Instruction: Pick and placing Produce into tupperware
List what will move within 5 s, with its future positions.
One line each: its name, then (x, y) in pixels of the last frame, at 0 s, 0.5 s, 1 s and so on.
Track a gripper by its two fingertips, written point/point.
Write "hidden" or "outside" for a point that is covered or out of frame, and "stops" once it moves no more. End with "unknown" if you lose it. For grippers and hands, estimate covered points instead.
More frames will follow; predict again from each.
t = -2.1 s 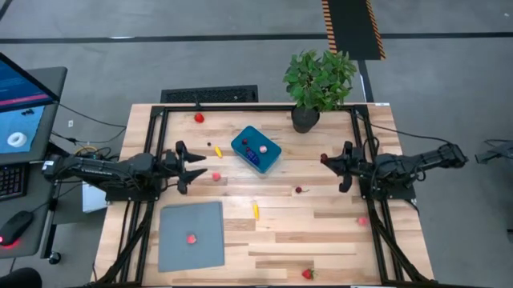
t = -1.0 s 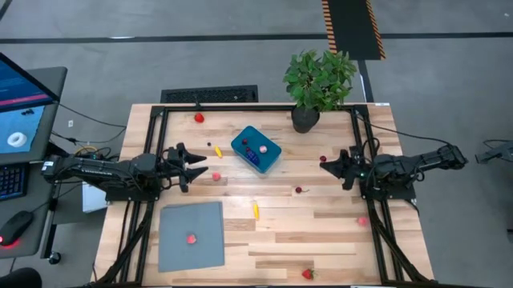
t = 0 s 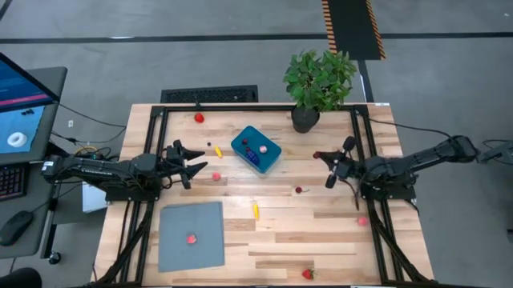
dark red cherry: (317, 155) (305, 147) (277, 143) (263, 138) (257, 142) stops
robot's left gripper: (205, 153)/(208, 163) (205, 155)/(208, 164) (204, 156)/(208, 164) (204, 158)/(208, 166) (204, 158)/(208, 165) (204, 158)/(208, 165) (204, 158)/(208, 165) (206, 160)/(209, 169) (208, 160)/(210, 169) (214, 161)/(215, 171) (219, 164)/(220, 174)
robot's right gripper: (316, 153)/(317, 152) (307, 146)/(307, 145) (276, 146)/(276, 145) (264, 136)/(265, 136) (262, 150)/(263, 150) (258, 151)/(258, 149) (279, 166)/(279, 163) (306, 180)/(305, 178) (316, 195)/(315, 192) (315, 171)/(315, 168) (314, 156)/(314, 154)

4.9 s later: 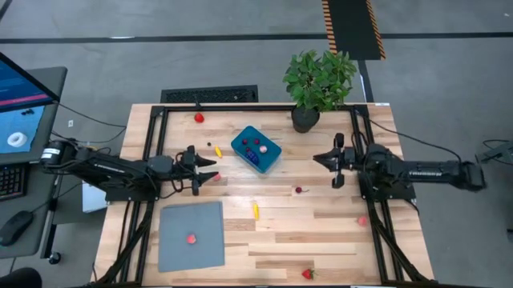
pink toy peach: (216, 176) (216, 176) (216, 176) (216, 176) hidden (216, 176) (218, 176) (222, 176) (226, 168) (210, 157) (201, 149)
robot's left gripper: (217, 163)/(219, 172) (225, 165)/(228, 175) (213, 163)/(217, 172) (213, 167)/(217, 176) (213, 169)/(217, 178) (210, 171)/(214, 179) (210, 171)/(213, 177) (218, 172)/(219, 177) (233, 166)/(234, 172) (212, 150)/(212, 157) (190, 154)/(189, 161)

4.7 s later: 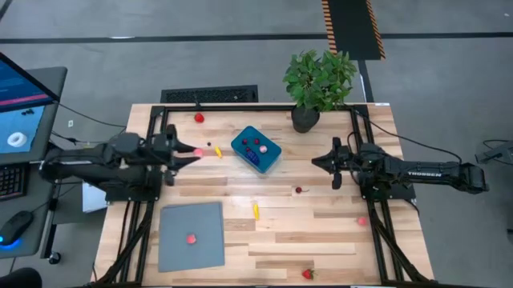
pink toy peach: (199, 153) (202, 146) (205, 140) (204, 128) (201, 119) (211, 135) (220, 151) (232, 145) (243, 139) (250, 141) (251, 145)
robot's left gripper: (199, 150)/(199, 157) (191, 155)/(190, 162) (201, 139)/(203, 144) (203, 119)/(204, 122) (198, 114)/(203, 120) (212, 142)/(214, 145) (220, 154)/(222, 156) (231, 137)/(234, 141) (245, 137)/(247, 141) (253, 137)/(256, 143) (254, 138)/(256, 146)

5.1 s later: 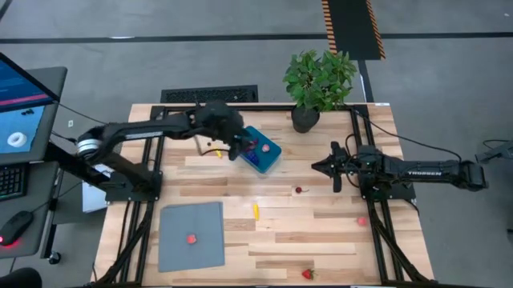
robot's left gripper: (251, 135)/(253, 144) (223, 142)/(223, 153) (210, 162)/(207, 174) (202, 172)/(199, 183) (197, 168)/(195, 179) stops
robot's right gripper: (312, 167)/(312, 165) (312, 172)/(312, 169) (313, 175)/(312, 172) (311, 173)/(311, 171) (305, 185)/(305, 180) (308, 188)/(308, 183) (308, 191)/(308, 185) (305, 193)/(305, 187) (303, 194)/(303, 190) (303, 192)/(303, 192) (297, 193)/(297, 193)

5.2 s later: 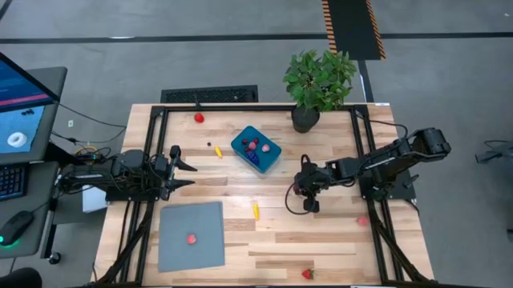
dark red cherry: (297, 189) (296, 188) (296, 186) (296, 186) hidden hidden (281, 182) (289, 177) (303, 171) (312, 163) (316, 154)
robot's left gripper: (197, 171)/(195, 182) (197, 171)/(195, 181) (197, 171)/(195, 182) (197, 171)/(195, 182) (197, 171)/(195, 182) (197, 172)/(195, 182) (197, 171)/(195, 182) (197, 169)/(194, 180) (196, 166)/(194, 178) (197, 164)/(196, 174) (197, 159)/(197, 170)
robot's right gripper: (296, 194)/(296, 193) (297, 196)/(298, 190) (299, 190)/(302, 184) (301, 188)/(304, 182) (300, 190)/(302, 183) (298, 188)/(298, 188) (287, 184)/(287, 184) (290, 177)/(290, 177) (304, 174)/(304, 174) (311, 163)/(311, 163) (319, 161)/(319, 161)

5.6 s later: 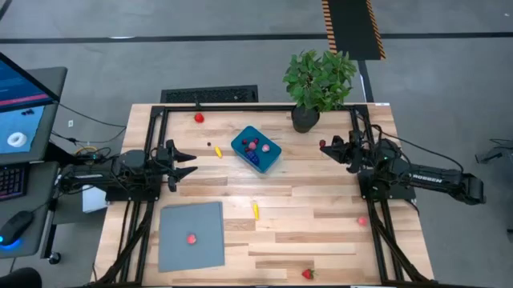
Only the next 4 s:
dark red cherry: (322, 143) (317, 144) (313, 144) (308, 145) (283, 144) (266, 145) (260, 146) stops
robot's right gripper: (321, 148)/(321, 148) (316, 150)/(316, 150) (321, 138)/(321, 138) (308, 148)/(308, 148) (281, 148)/(281, 148) (265, 151)/(265, 151) (259, 154)/(261, 151) (261, 163)/(262, 156) (300, 177)/(298, 170)

